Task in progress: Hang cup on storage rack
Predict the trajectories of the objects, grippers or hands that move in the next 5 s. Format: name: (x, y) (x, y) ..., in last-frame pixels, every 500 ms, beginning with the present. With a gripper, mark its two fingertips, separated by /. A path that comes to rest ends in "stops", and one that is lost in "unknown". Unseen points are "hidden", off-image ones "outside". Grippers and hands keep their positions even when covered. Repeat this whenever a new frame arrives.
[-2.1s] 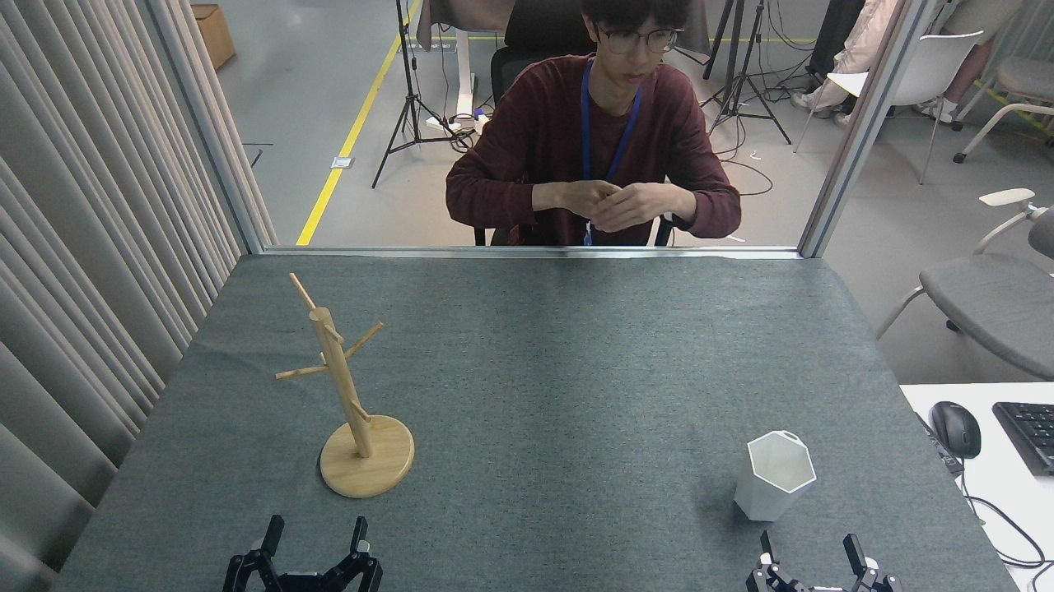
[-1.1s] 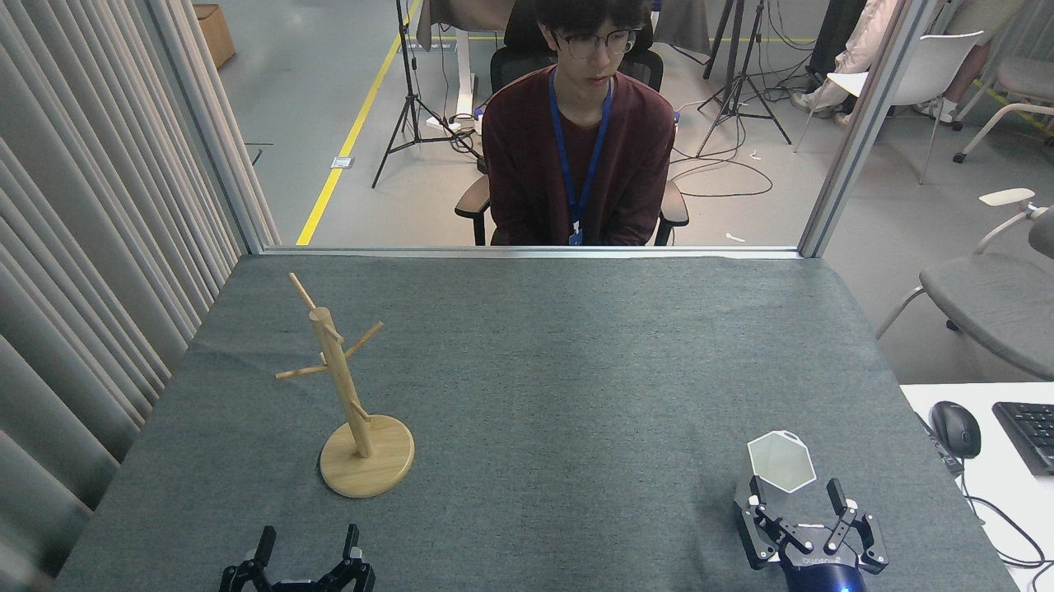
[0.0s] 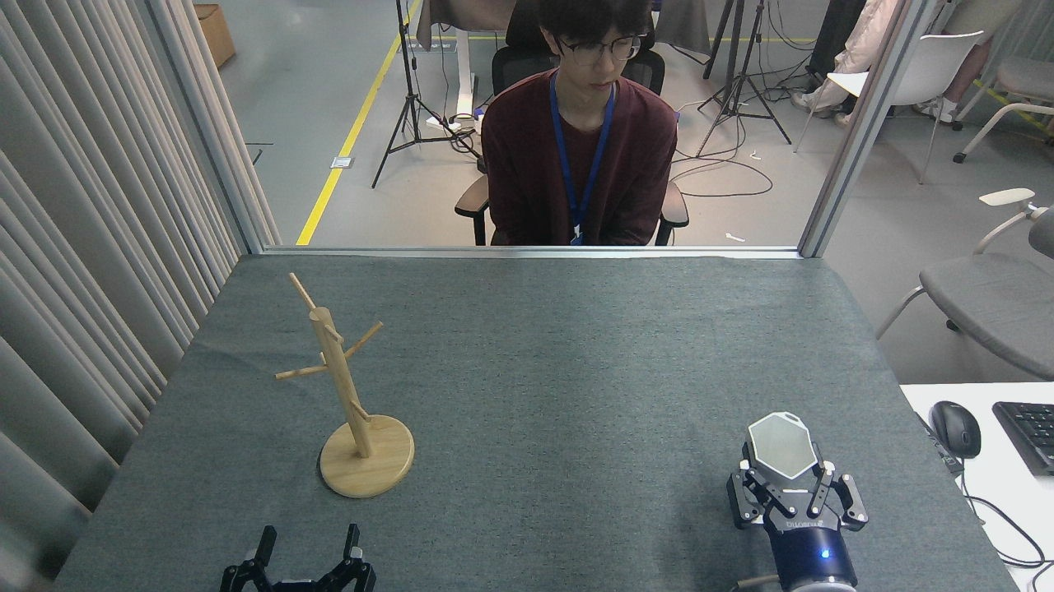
white hexagonal cup: (777, 455) (590, 412) (416, 448) (378, 494) (388, 496) (401, 504) (413, 513) (417, 511) (415, 511) (415, 511) (419, 503)
robot's left gripper: (275, 526)/(352, 523) (282, 526)/(358, 523) (281, 525)/(358, 523) (344, 498)/(421, 508) (394, 505)/(469, 523) (386, 501)/(461, 518) (385, 491)/(460, 507) (382, 482)/(458, 499) (406, 475)/(440, 483) (411, 479)/(434, 484) (413, 481)/(436, 486)
robot's right gripper: (795, 437)/(754, 438) (575, 394)/(530, 415) (426, 426)/(378, 463) (390, 470)/(342, 512) (401, 476)/(352, 518) (425, 473)/(376, 513) (427, 492)/(378, 534) (430, 496)/(380, 537) (429, 495)/(379, 536) (449, 488)/(374, 550) (451, 457)/(370, 520)

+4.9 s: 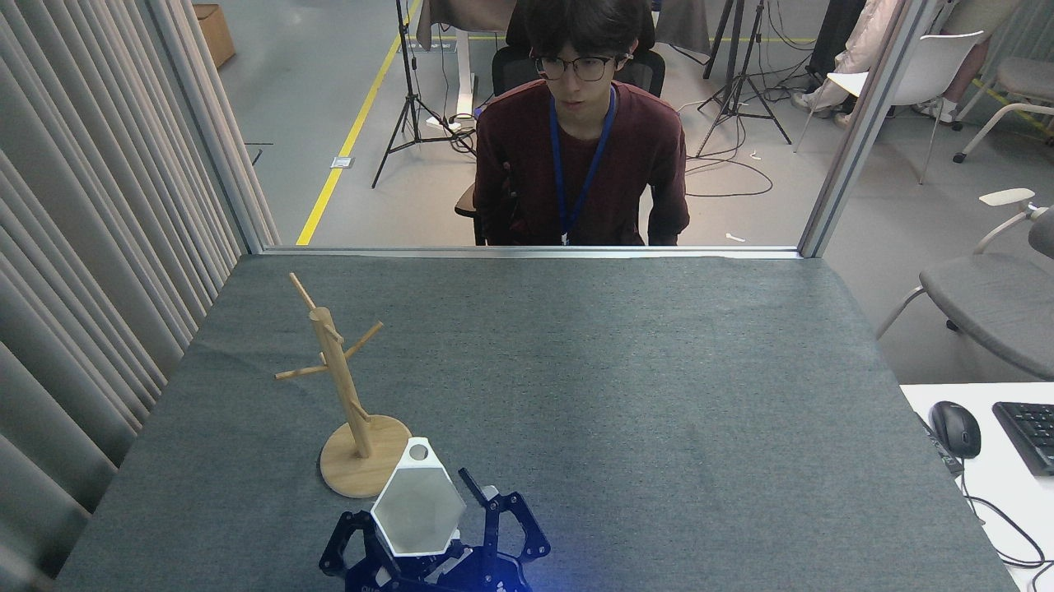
white hexagonal cup: (418, 503) (420, 502) (374, 483) (300, 443) (280, 417) (302, 419) (306, 416) (316, 411) stops
robot's left gripper: (412, 479)/(435, 485) (411, 480)/(434, 486) (362, 469)/(387, 472) (256, 432)/(282, 432) (247, 409)/(273, 409) (244, 421)/(318, 422) (252, 432)/(325, 434) (310, 502)/(383, 509) (305, 502)/(380, 504) (319, 497)/(393, 497) (330, 493)/(404, 495)
robot's right gripper: (452, 471)/(373, 532) (619, 329)/(538, 345) (736, 473)/(666, 486) (738, 474)/(667, 486) (738, 474)/(668, 485) (740, 473)/(670, 485) (740, 473)/(670, 484) (754, 473)/(683, 485) (804, 475)/(730, 486) (807, 478)/(732, 488) (823, 491)/(749, 494)

